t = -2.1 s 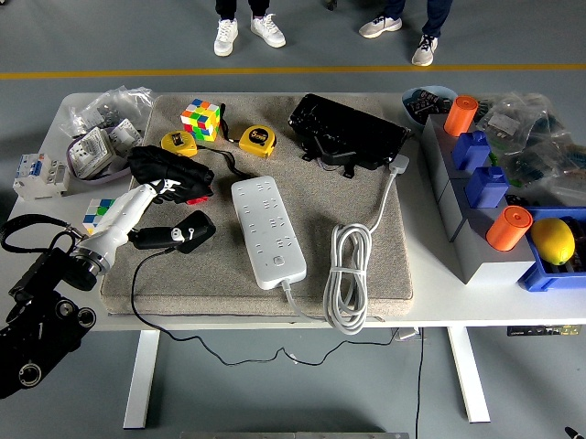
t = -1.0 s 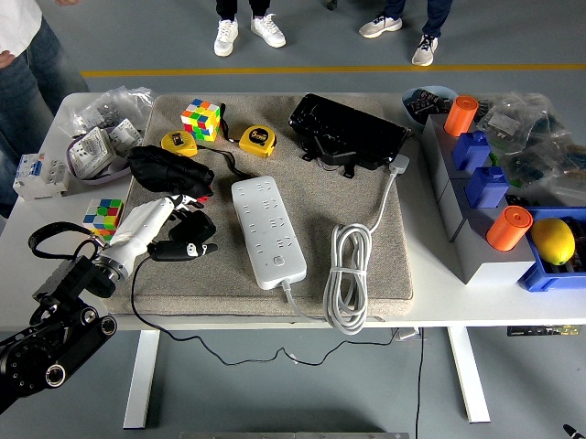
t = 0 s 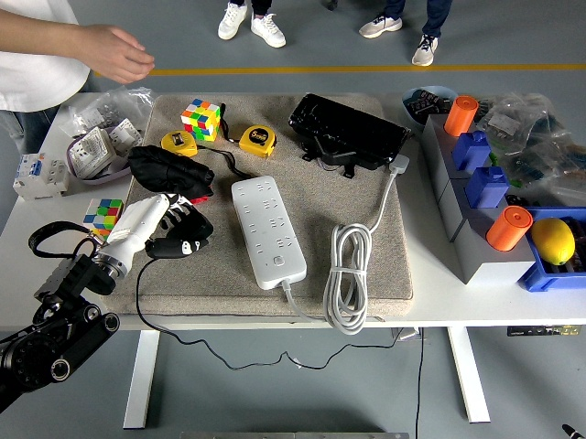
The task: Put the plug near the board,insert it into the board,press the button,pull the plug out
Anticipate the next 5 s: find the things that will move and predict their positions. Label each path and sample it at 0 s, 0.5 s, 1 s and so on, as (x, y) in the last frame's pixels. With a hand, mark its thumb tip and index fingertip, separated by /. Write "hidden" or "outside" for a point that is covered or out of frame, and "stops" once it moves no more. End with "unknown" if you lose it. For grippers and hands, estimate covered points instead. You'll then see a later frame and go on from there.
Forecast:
black power adapter plug: (190, 228) (204, 223) (227, 220) (240, 222) (240, 223) (236, 224) (234, 226) stops
left robot hand: (208, 241)/(194, 211) (220, 237)/(209, 203) (242, 236)/(238, 200) (254, 237)/(253, 202) (253, 238)/(253, 203) (250, 240)/(250, 205) (248, 241)/(249, 207) (246, 242)/(248, 209) (244, 245)/(248, 208) (256, 238)/(253, 192) (249, 229)/(243, 185)
human hand (bare wrist) on the left: (145, 49)/(155, 60) (200, 115)/(216, 135) (235, 151)/(255, 178) (235, 152)/(255, 178) (235, 152)/(255, 177) (235, 152)/(255, 176) (235, 152)/(255, 176) (235, 152)/(255, 177) (235, 152)/(255, 177) (238, 152)/(257, 178) (250, 152)/(264, 180)

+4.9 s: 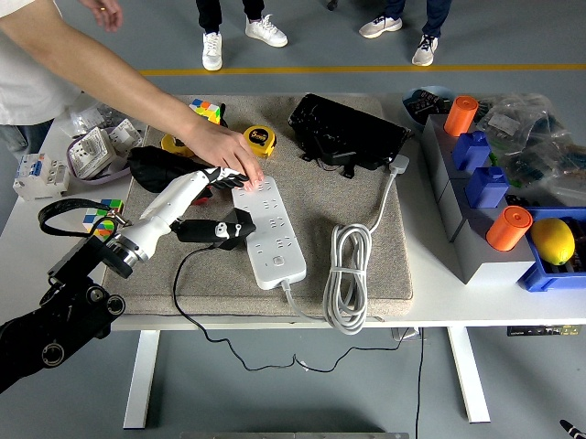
black power adapter plug: (233, 229) (233, 229) (233, 229) (233, 226) (238, 224) (241, 224) stops
left robot hand: (255, 228)/(248, 179) (228, 234)/(223, 208) (230, 245)/(226, 219) (236, 246)/(232, 217) (247, 245)/(242, 213) (259, 243)/(252, 211) (268, 246)/(261, 213) (272, 245)/(266, 213) (274, 236)/(270, 203) (287, 256)/(282, 227) (268, 293)/(281, 253)
human hand (with wristwatch) on the right: (99, 20)/(109, 31) (142, 44)/(159, 48) (134, 46)/(153, 50) outside outside (163, 0)/(170, 4) (161, 99)/(191, 121) (185, 167)/(228, 175) (187, 166)/(228, 175) (184, 64)/(199, 74) (141, 97)/(158, 95)

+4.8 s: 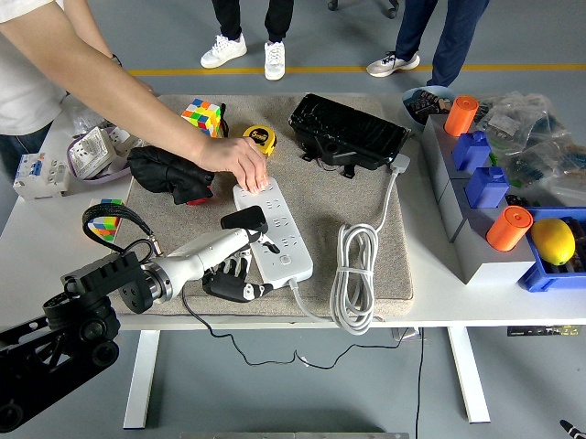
left robot hand: (272, 287)/(279, 252) (263, 302)/(285, 255) (274, 302)/(296, 257) (268, 302)/(290, 257) (264, 305)/(287, 258) (265, 307)/(289, 260) (271, 296)/(293, 249) (283, 257)/(296, 212) (285, 213)/(284, 170) (271, 190)/(264, 145) (272, 198)/(262, 150)
human hand (bare wrist) on the left: (257, 155)/(268, 184) (257, 155)/(268, 184) (255, 157)/(267, 184) (260, 162)/(277, 175) (262, 167)/(281, 175) (262, 171)/(283, 179) stops
human hand (with wristwatch) on the right: (140, 96)/(157, 95) (142, 99)/(159, 95) (139, 102)/(159, 95) (139, 102)/(159, 95) (139, 102)/(159, 95) (139, 102)/(159, 95) (139, 102)/(159, 95) (139, 102)/(159, 95) (139, 102)/(160, 95) (147, 91)/(165, 86) outside

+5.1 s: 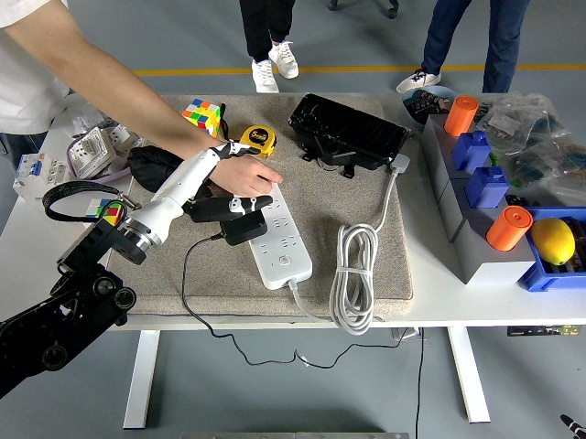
left robot hand: (272, 199)/(261, 151) (278, 224)/(267, 177) (268, 236)/(260, 189) (258, 240)/(250, 196) (274, 231)/(266, 186) (281, 267)/(289, 228) (261, 296)/(283, 259) (263, 296)/(285, 259) (264, 296)/(286, 259) (265, 301)/(288, 262) (267, 292)/(288, 252)
human hand (bare wrist) on the left: (261, 173)/(282, 180) (261, 173)/(282, 180) (261, 171)/(283, 179) (259, 162)/(281, 177) (255, 150)/(281, 177) (255, 150)/(281, 177) (255, 150)/(281, 177) (255, 150)/(281, 177) (255, 150)/(281, 177) (259, 155)/(273, 170) (259, 154)/(272, 169)
human hand (with wristwatch) on the right: outside (208, 29)/(221, 27) (176, 98)/(201, 91) stops

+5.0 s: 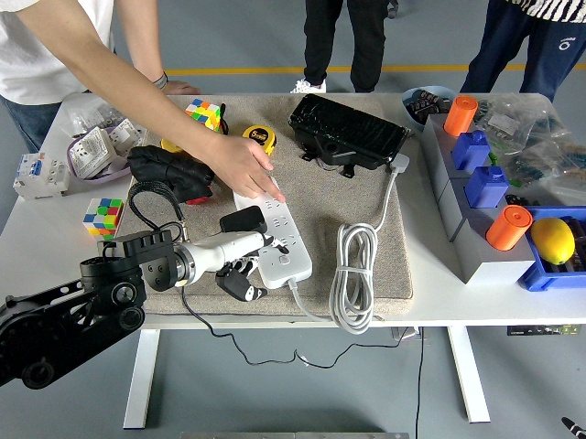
black power adapter plug: (244, 223) (244, 223) (244, 223) (244, 223) (244, 223) (244, 223) (243, 222) (243, 220) (245, 213) (228, 206) (201, 207)
left robot hand: (267, 292)/(288, 252) (284, 244)/(296, 199) (285, 221)/(277, 178) (272, 233)/(263, 187) (262, 241)/(253, 194) (259, 239)/(247, 201) (258, 237)/(245, 203) (260, 236)/(246, 202) (262, 229)/(249, 193) (244, 221)/(232, 186) (219, 222)/(205, 187)
human hand (bare wrist) on the left: (259, 154)/(272, 169) (259, 159)/(283, 178) (258, 157)/(281, 175) (258, 156)/(280, 175) (258, 155)/(280, 175) (258, 155)/(280, 175) (258, 155)/(280, 175) (258, 155)/(280, 175) (258, 156)/(280, 175) (262, 135)/(279, 149) (190, 4)/(193, 16)

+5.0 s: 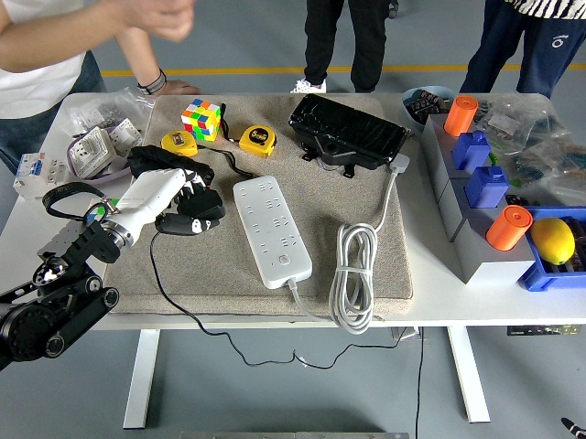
black power adapter plug: (201, 207) (194, 217) (190, 224) stops
left robot hand: (219, 222)/(205, 187) (211, 230)/(197, 196) (203, 240)/(192, 200) (214, 223)/(195, 176) (174, 176)/(160, 152) (152, 178)/(145, 155) (137, 180)/(135, 157) (133, 177)/(131, 155) (131, 171)/(129, 148) (129, 166)/(129, 144) (125, 166)/(126, 143)
human hand (with wristwatch) on the right: (177, 96)/(201, 91) (149, 79)/(158, 85) outside outside outside outside outside outside outside outside outside

